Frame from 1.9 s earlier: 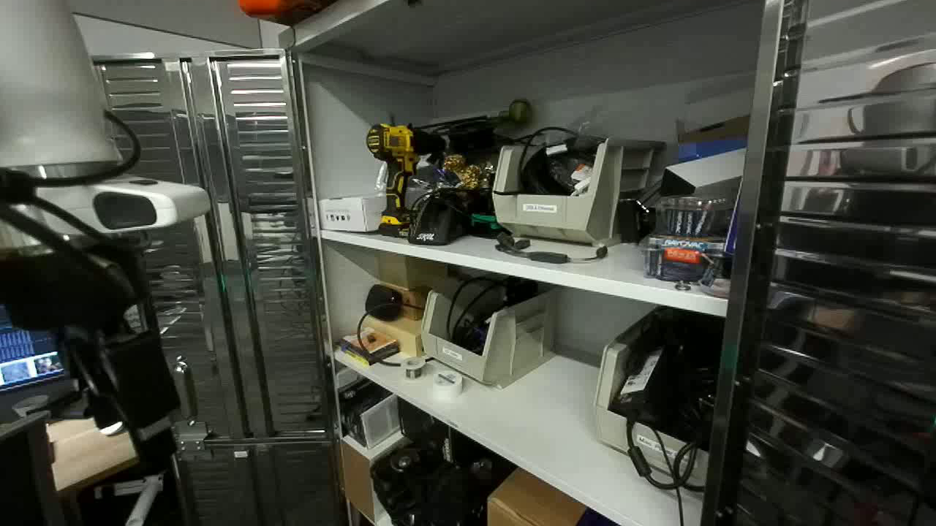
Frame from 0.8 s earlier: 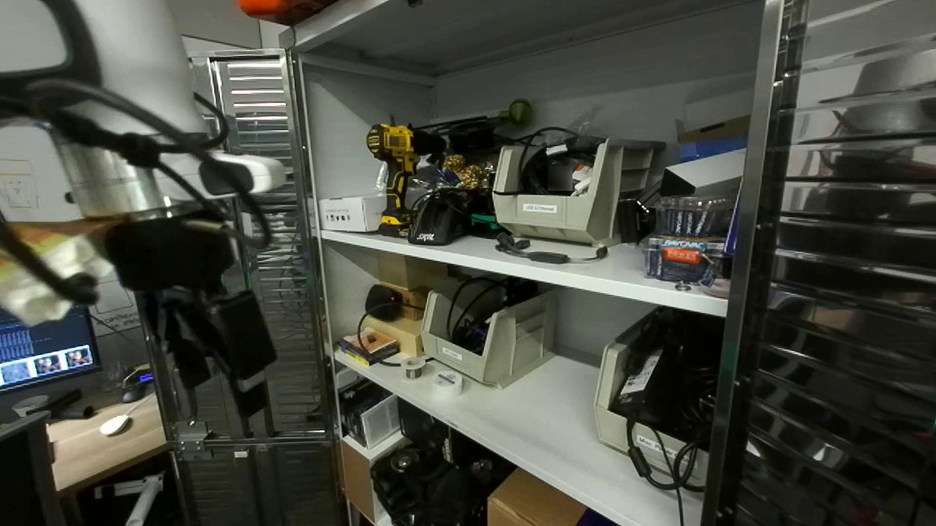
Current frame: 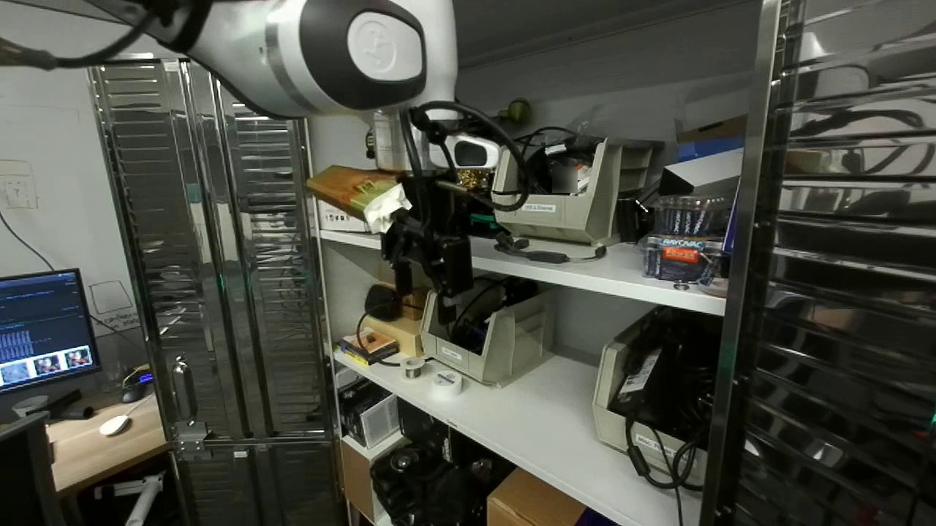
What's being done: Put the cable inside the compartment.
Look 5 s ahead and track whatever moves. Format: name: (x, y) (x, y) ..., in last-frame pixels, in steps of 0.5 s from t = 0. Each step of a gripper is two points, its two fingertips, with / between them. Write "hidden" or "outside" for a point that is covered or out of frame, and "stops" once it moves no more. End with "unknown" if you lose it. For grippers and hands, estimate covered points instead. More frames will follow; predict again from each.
short gray adapter cable: (548, 254) (548, 254) (548, 254) (548, 254) (548, 256) (547, 259) (522, 257) (486, 252) (446, 267) (453, 251) (464, 228)
gripper: (447, 323)/(406, 299) (479, 258)/(459, 235) (517, 264)/(516, 238) (538, 259)/(549, 233) (538, 273)/(550, 252) (536, 274)/(545, 261) (535, 271)/(540, 265) (492, 265)/(495, 259) (444, 266)/(447, 260) (452, 242)/(452, 233) (458, 207)/(454, 198)

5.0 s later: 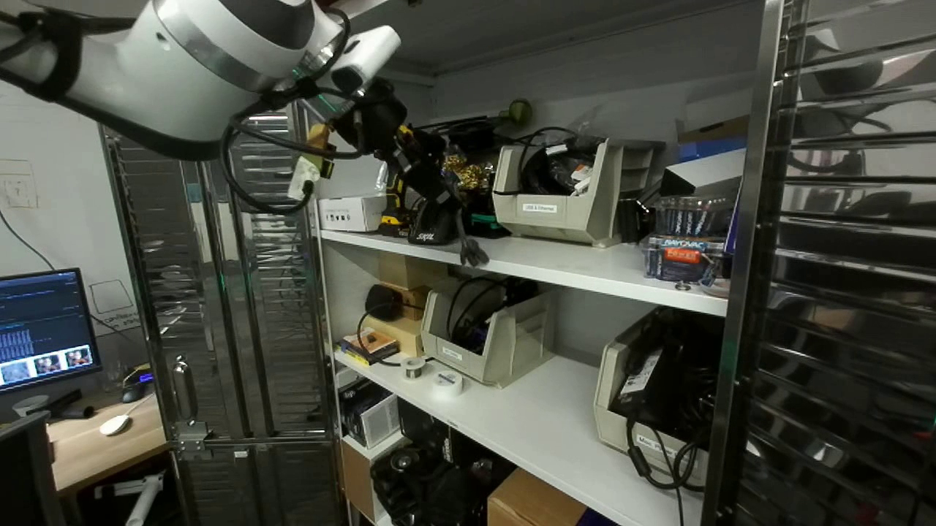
short gray adapter cable: (464, 228) (518, 159) (565, 118) (582, 124) (569, 135) (557, 147) (556, 148) (539, 148) stops
gripper: (458, 207)/(454, 198) (522, 136)/(514, 128) (563, 103)/(553, 96) (591, 134)/(582, 124) (580, 155)/(571, 129) (550, 145)/(548, 110) (523, 172)/(527, 139) (498, 182)/(502, 151) (505, 178)/(500, 148) (522, 161)/(503, 125) (441, 233)/(430, 196)

